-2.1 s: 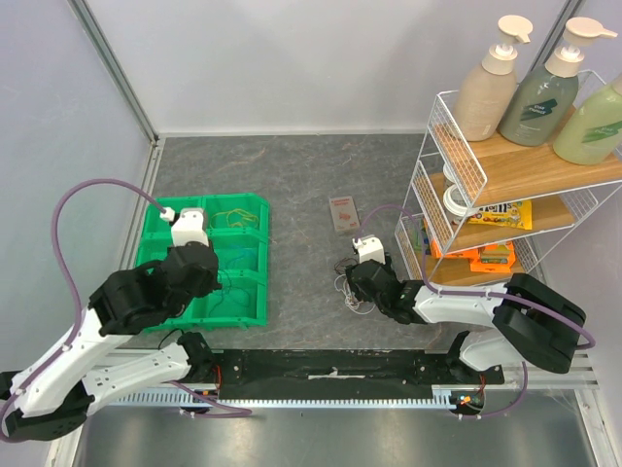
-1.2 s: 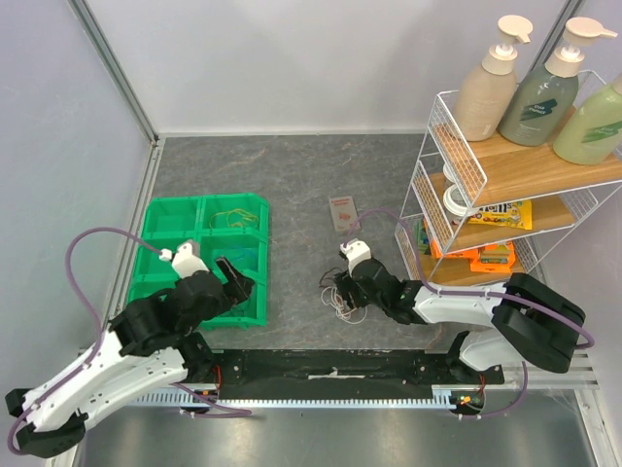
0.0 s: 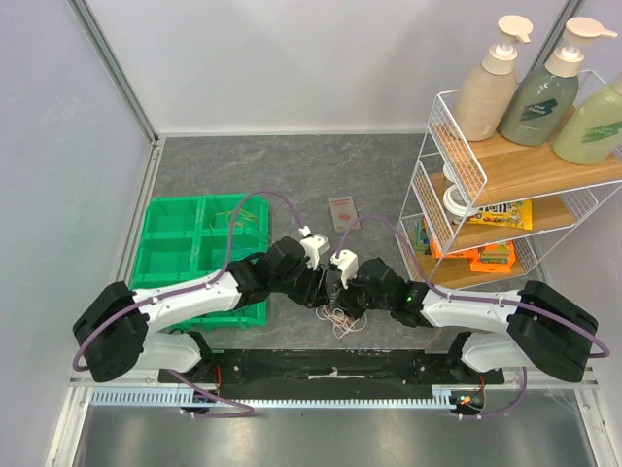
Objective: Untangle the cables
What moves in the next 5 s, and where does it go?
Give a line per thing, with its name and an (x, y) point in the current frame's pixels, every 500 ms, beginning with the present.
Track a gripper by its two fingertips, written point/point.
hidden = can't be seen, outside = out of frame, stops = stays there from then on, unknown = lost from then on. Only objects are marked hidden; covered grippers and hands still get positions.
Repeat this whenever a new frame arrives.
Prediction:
thin black cable: (332, 302) (332, 302) (332, 302) (332, 302) (326, 296) (306, 273) (277, 229) (206, 242) (175, 259) hidden (174, 262)
long white cable: (338, 319) (338, 319) (338, 317) (337, 315) (337, 312) (340, 307) (345, 303) (346, 303) (346, 303) (346, 303) (341, 308)
short white cable: (343, 322) (343, 322) (343, 321) (343, 320) (343, 316) (345, 312) (350, 309) (352, 308) (352, 308) (352, 309) (348, 313)
robot's left gripper: (319, 295)/(328, 301) (319, 298)/(326, 302) (309, 300)/(321, 308) (306, 297)/(317, 304) (317, 296)/(317, 296) (290, 231)/(290, 231) (242, 193)/(242, 193) (186, 217)/(186, 217) (159, 238)/(160, 238) (224, 236)/(236, 227) (308, 303)/(319, 304)
robot's right gripper: (332, 307)/(333, 306) (333, 306)/(333, 305) (333, 305)/(333, 304) (333, 305)/(334, 305) (332, 306)/(339, 298) (342, 293)/(360, 284) (349, 291)/(370, 282) (349, 293)/(369, 283) (348, 294)/(368, 284) (347, 294)/(366, 284) (342, 296)/(342, 296)

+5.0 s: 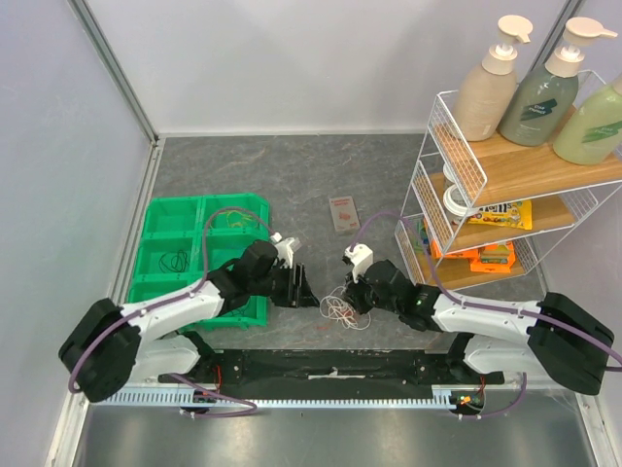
long white cable: (341, 308) (341, 309) (340, 306) (332, 281) (286, 248) (230, 233) (235, 179) (227, 154) (199, 157) (210, 159) (205, 153)
short white cable: (348, 313) (348, 314) (346, 313) (346, 302) (351, 297) (352, 302) (350, 298) (347, 297) stops
thin orange cable: (342, 313) (342, 313) (342, 310) (341, 297) (345, 290) (343, 282) (342, 281) (341, 282) (336, 285) (336, 287) hidden
robot's left gripper: (308, 302)/(318, 303) (324, 301)/(332, 301) (334, 290)/(334, 290) (322, 241)/(322, 241) (220, 203)/(220, 203) (157, 161)/(157, 161) (132, 42)/(132, 42) (162, 13)/(162, 13) (141, 29)/(141, 29) (143, 35)/(143, 35) (137, 37)/(137, 37)
robot's right gripper: (343, 296)/(343, 296) (344, 295)/(355, 287) (338, 313)/(349, 303) (350, 292)/(353, 291) (354, 293)/(367, 288) (356, 294)/(377, 286) (354, 286)/(379, 277) (351, 287)/(378, 276) (331, 260)/(359, 238) (294, 286)/(309, 260) (289, 280)/(289, 280)

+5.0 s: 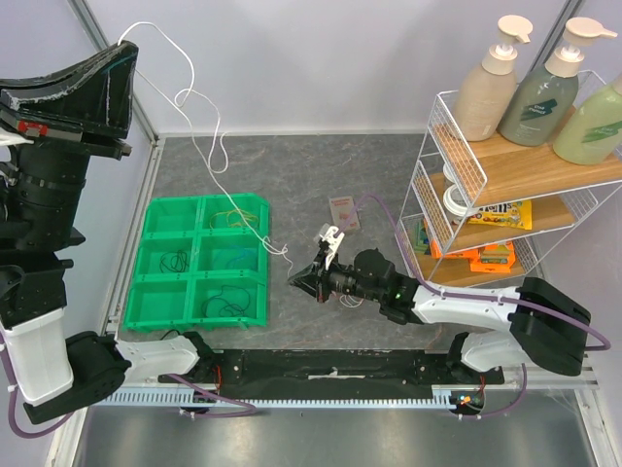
long white cable: (205, 153) (205, 158) (201, 159) (198, 150) (206, 157) (259, 162) (234, 166) (226, 156) (233, 155) (229, 169) (229, 163)
short white cable: (342, 297) (336, 299) (339, 299) (330, 300) (331, 307) stops
robot's left gripper: (138, 37)/(138, 37) (136, 40)/(136, 40) (132, 39)/(132, 39) (126, 37)/(126, 37) (158, 58)/(158, 58) (240, 99)/(240, 99) (212, 111)/(212, 111) (205, 117)/(205, 117) (191, 74)/(191, 74) (205, 103)/(205, 103) (197, 87)/(197, 87)
robot's right gripper: (289, 280)/(289, 280) (306, 287)/(306, 287) (292, 297)/(304, 271) (282, 276)/(282, 276) (332, 292)/(340, 285) (335, 289)/(357, 270) (340, 289)/(362, 270) stops

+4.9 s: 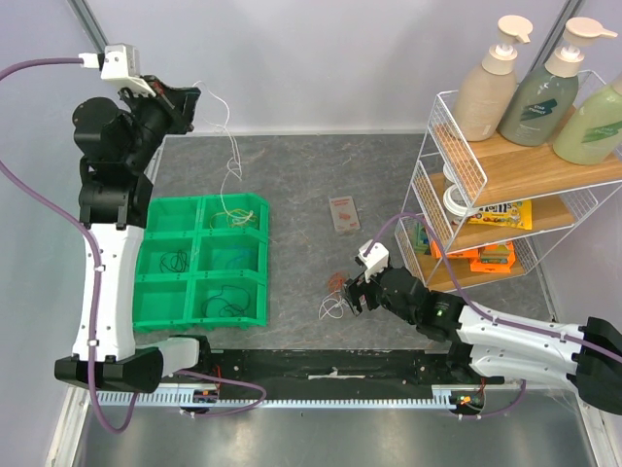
long white cable: (229, 163) (228, 163) (231, 195) (238, 212) stops
short white cable: (331, 306) (331, 306) (331, 306) (331, 306) (331, 306) (331, 306) (335, 306) (337, 305) (331, 293) (247, 263) (120, 249)
thin orange cable: (336, 283) (336, 283) (336, 283) (336, 283) (336, 283) (336, 283) (338, 282) (332, 290) (345, 287) (354, 286) (357, 287)
robot's left gripper: (197, 88)/(197, 88) (202, 99)/(202, 99) (205, 155)/(205, 155) (216, 206)/(216, 206) (204, 216)/(223, 196) (292, 247)/(306, 245) (326, 305)/(337, 310) (328, 314)/(328, 314) (320, 306)/(320, 306) (246, 236)/(246, 236) (151, 187)/(151, 187)
robot's right gripper: (341, 292)/(364, 273) (341, 291)/(364, 272) (341, 292)/(363, 273) (342, 293)/(364, 274) (342, 294)/(364, 275) (340, 303)/(360, 287) (344, 290)/(366, 278) (332, 286)/(352, 277) (349, 274)/(350, 274) (361, 270)/(361, 270) (362, 272)/(362, 272)

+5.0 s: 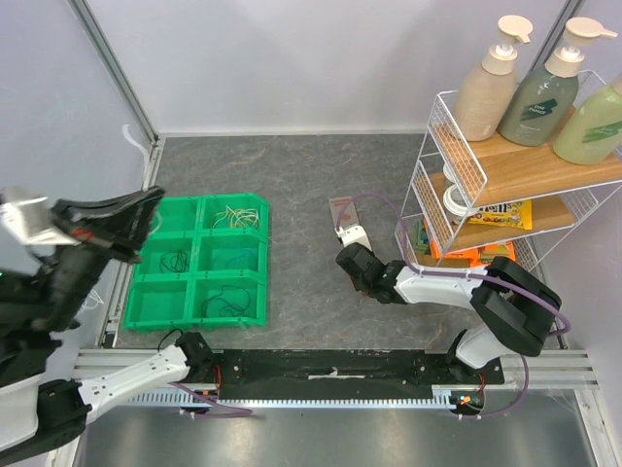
short white cable: (112, 253) (247, 209) (245, 179) (224, 192) (226, 214) (231, 223) (233, 218) (235, 206) (239, 214) (236, 218) (234, 217)
robot's left gripper: (165, 184)/(165, 184) (245, 142)/(245, 142) (213, 115)/(213, 115) (187, 110)/(187, 110) (196, 156)/(196, 156) (238, 207)/(238, 207) (234, 180)/(234, 180) (244, 168)/(244, 168) (249, 207)/(249, 207) (232, 215)/(242, 206) (241, 212)/(258, 203)
robot's right gripper: (361, 273)/(361, 273) (365, 278)/(365, 278) (365, 279)/(365, 279) (365, 279)/(365, 279) (365, 279)/(365, 279) (366, 279)/(366, 279) (365, 279)/(365, 279) (366, 279)/(366, 279) (365, 279)/(365, 279) (365, 279)/(365, 279) (355, 284)/(355, 284)

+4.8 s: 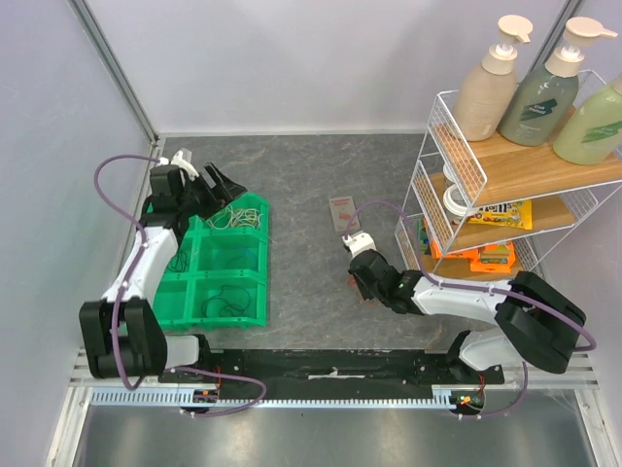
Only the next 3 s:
thin orange cable: (359, 288) (334, 292) (319, 289) (301, 263) (237, 258) (184, 288) (172, 300)
robot's left gripper: (227, 204)/(245, 191) (307, 271)/(320, 281) (310, 287)/(322, 299) (302, 272)/(302, 272) (241, 248)/(241, 248) (177, 295)/(177, 295) (153, 269)/(169, 239)
robot's right gripper: (363, 281)/(363, 281) (334, 291)/(334, 291) (318, 296)/(318, 296) (318, 272)/(338, 252) (332, 263)/(357, 245) (334, 266)/(359, 245) (335, 248)/(362, 226)

